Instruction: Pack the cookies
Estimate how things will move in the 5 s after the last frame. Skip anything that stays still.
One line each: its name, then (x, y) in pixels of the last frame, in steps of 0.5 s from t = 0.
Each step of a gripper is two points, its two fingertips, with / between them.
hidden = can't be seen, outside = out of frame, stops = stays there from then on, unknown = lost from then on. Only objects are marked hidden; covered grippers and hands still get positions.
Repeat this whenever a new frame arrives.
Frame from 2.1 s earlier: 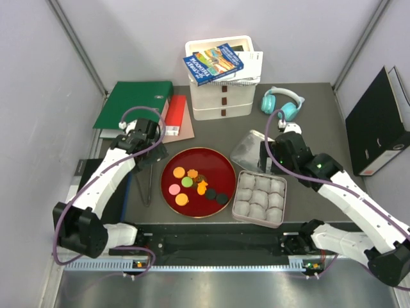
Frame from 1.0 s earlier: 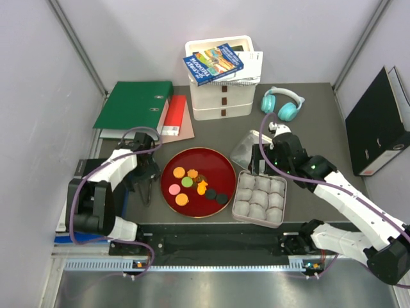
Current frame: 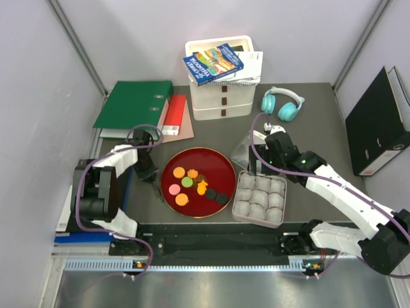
metal tongs: (151, 180) (146, 174) (148, 168) (148, 168) (148, 169) (152, 161) (187, 168) (194, 179) (188, 185) (184, 189) (184, 189)
robot's left gripper: (151, 182)/(153, 181) (140, 162)/(141, 162) (147, 165)/(149, 164) (147, 167)/(152, 164) (146, 172)/(153, 168) (152, 169)/(157, 167) (186, 168)/(192, 169) (195, 183)/(202, 186) (180, 186)/(188, 188) (176, 188)/(188, 190) (177, 189)/(189, 192)
robot's right gripper: (249, 168)/(272, 167) (244, 159)/(267, 157) (242, 156)/(264, 154) (243, 156)/(266, 154) (244, 157)/(266, 156) (245, 158)/(267, 156) (247, 162)/(269, 160) (250, 165)/(273, 164) stops

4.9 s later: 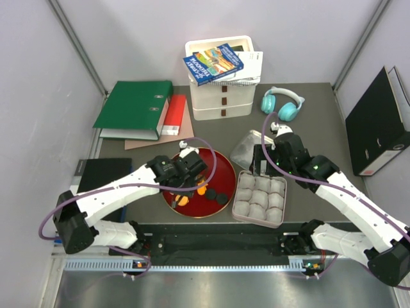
metal tongs: (183, 189) (186, 190) (193, 180) (221, 175) (226, 180) (228, 182) (223, 182) (187, 177) (175, 180) (176, 184) (181, 185)
orange flower-shaped cookie: hidden hidden hidden (236, 164) (241, 170) (243, 174) (245, 184) stops
robot's left gripper: (176, 189)/(188, 192) (181, 189)/(190, 191) (186, 182)/(194, 184) (218, 176)/(225, 180) (223, 181)/(230, 185) (224, 182)/(232, 186) (223, 180)/(233, 185) (179, 163)/(191, 164) (159, 186)/(174, 184) (169, 184)/(183, 183) (170, 190)/(182, 189)
robot's right gripper: (251, 168)/(273, 166) (251, 168)/(273, 166) (252, 167)/(275, 165) (255, 155)/(279, 153) (260, 157)/(285, 156) (261, 157)/(286, 156) (261, 157)/(286, 156) (260, 159)/(284, 157) (255, 158)/(279, 156) stops

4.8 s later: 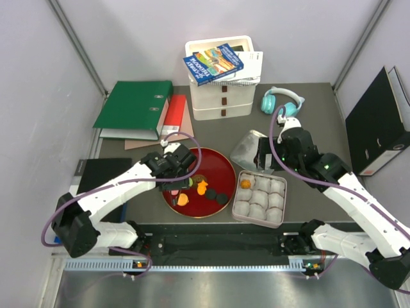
metal tongs: (177, 187) (189, 181) (201, 176) (221, 180) (239, 186) (244, 186) (246, 184) (227, 179) (193, 187) (177, 199) (176, 205)
round orange cookie: hidden hidden (219, 163) (235, 171) (254, 179) (258, 181) (260, 185) stops
robot's left gripper: (170, 188)/(183, 187) (172, 190)/(181, 189) (180, 170)/(188, 170) (219, 179)/(227, 182) (236, 185)/(243, 189) (242, 182)/(249, 186) (241, 181)/(251, 187) (228, 173)/(239, 178) (176, 187)/(189, 189) (171, 201)/(184, 201) (168, 212)/(180, 212)
robot's right gripper: (255, 160)/(279, 158) (255, 160)/(279, 158) (255, 159)/(279, 157) (257, 158)/(282, 156) (261, 159)/(285, 157) (264, 160)/(288, 158) (264, 161)/(289, 159) (263, 160)/(288, 159) (255, 159)/(279, 157) (252, 158)/(276, 156) (252, 159)/(275, 156)

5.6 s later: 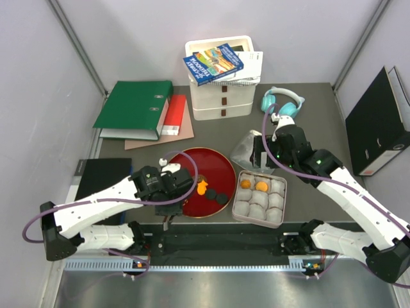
metal tongs: (175, 212) (206, 200) (237, 190) (241, 191) (245, 194) (247, 195) (206, 186) (183, 192) (185, 194) stops
round orange cookie: (181, 200) (217, 190) (251, 181) (256, 183) (261, 187) (258, 200) stops
robot's left gripper: (168, 214)/(178, 214) (192, 190)/(201, 191) (230, 192)/(238, 196) (235, 193)/(243, 198) (236, 198)/(244, 203) (235, 197)/(246, 204) (201, 183)/(215, 187) (169, 190)/(184, 191) (179, 194)/(193, 194) (178, 196)/(192, 197) (175, 200)/(188, 200)
robot's right gripper: (251, 158)/(275, 156) (253, 158)/(277, 156) (259, 158)/(284, 155) (264, 160)/(289, 158) (267, 161)/(292, 159) (268, 161)/(293, 159) (264, 160)/(289, 158) (258, 160)/(282, 158) stops

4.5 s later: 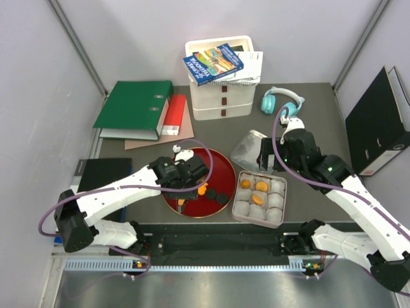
metal tongs: (184, 195) (183, 195) (183, 196) (198, 179) (226, 172) (245, 173) (258, 180) (264, 189) (258, 203) (258, 201) (259, 200)
round green cookie: hidden hidden hidden hidden hidden (260, 166) (273, 175) (281, 188) (275, 201) (277, 200) (277, 199)
robot's left gripper: (177, 196)/(191, 197) (174, 201)/(188, 201) (178, 200)/(187, 201) (190, 179)/(198, 180) (216, 175)/(224, 177) (233, 174)/(241, 178) (251, 180)/(258, 184) (256, 188)/(263, 193) (248, 203)/(254, 208) (251, 200)/(257, 205) (249, 197)/(258, 205)
robot's right gripper: (258, 160)/(282, 158) (258, 159)/(282, 157) (257, 159)/(281, 157) (256, 155)/(281, 153) (267, 149)/(292, 149) (273, 149)/(299, 151) (279, 151)/(306, 154) (293, 146)/(320, 154) (305, 146)/(330, 159) (303, 146)/(328, 159) (301, 146)/(326, 159)

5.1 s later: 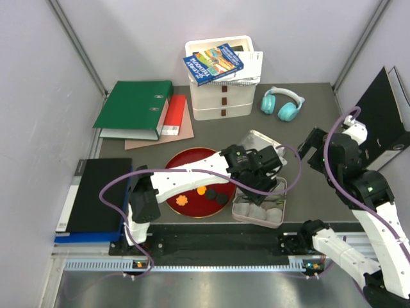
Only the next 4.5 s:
metal tongs: (259, 200) (238, 181) (248, 187) (257, 190) (259, 194) (257, 196) (256, 194) (260, 191) (260, 192) (253, 188)
robot's left gripper: (249, 195)/(259, 204) (233, 175)/(245, 182) (245, 186)/(248, 188) (255, 191)/(258, 194) (256, 196)/(258, 199) (252, 199)/(255, 201) (249, 194)/(252, 197) (255, 194)/(258, 197) (255, 195)/(258, 197) (247, 194)/(250, 197)
robot's right gripper: (301, 146)/(326, 159) (297, 143)/(321, 155) (293, 141)/(318, 153) (294, 141)/(319, 153) (294, 142)/(319, 153) stops

